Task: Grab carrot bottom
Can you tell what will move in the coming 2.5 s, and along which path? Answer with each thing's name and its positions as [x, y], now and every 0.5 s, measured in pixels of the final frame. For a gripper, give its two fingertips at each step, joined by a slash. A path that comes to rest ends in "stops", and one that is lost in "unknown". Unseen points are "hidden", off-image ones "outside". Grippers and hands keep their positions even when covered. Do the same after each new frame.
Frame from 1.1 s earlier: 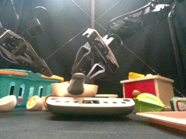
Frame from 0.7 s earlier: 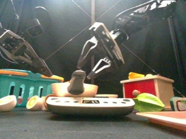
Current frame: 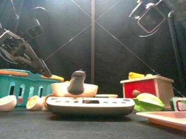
robot's left gripper: [48, 68]/[39, 61] [48, 68]/[38, 61] [44, 69]/[32, 62] [44, 69]/[32, 62] [44, 69]/[31, 62] [43, 70]/[31, 63]
robot's right gripper: [185, 16]/outside outside outside outside outside outside

